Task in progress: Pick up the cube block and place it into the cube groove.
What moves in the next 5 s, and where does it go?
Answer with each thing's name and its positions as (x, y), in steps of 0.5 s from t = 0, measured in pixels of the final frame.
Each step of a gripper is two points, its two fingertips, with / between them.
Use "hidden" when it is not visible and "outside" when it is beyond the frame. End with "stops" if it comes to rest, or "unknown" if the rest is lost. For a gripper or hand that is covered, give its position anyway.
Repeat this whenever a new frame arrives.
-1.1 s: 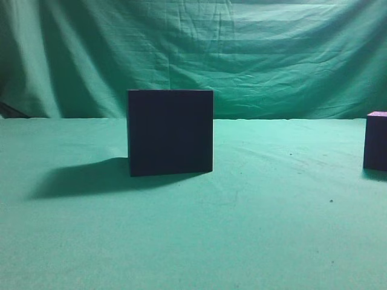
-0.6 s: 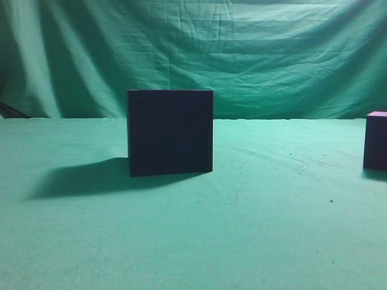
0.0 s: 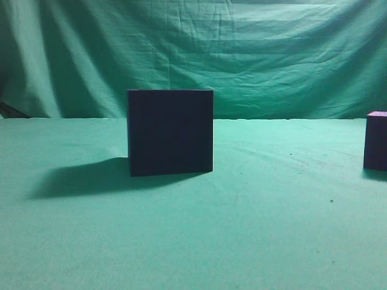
small purple cube: (383, 141) (383, 141) (383, 141) (383, 141) (383, 141) (380, 123) (287, 36) (172, 32) (173, 65) (189, 76) (204, 86)
large dark box with cube groove: (170, 132) (170, 132) (170, 132) (170, 132) (170, 132) (170, 132) (170, 132) (170, 132) (173, 133) (186, 133) (197, 134)
robot gripper: outside outside outside outside (370, 132)/(386, 136) (365, 110)/(386, 116) (258, 30)/(315, 31) (139, 15)/(200, 31) (143, 57)/(201, 70) (157, 74)/(216, 77) (170, 85)/(229, 81)

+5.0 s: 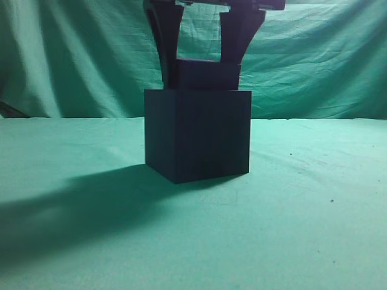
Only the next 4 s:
robot gripper: (170, 90)/(229, 85) (167, 53)/(227, 53) outside outside outside outside outside outside outside

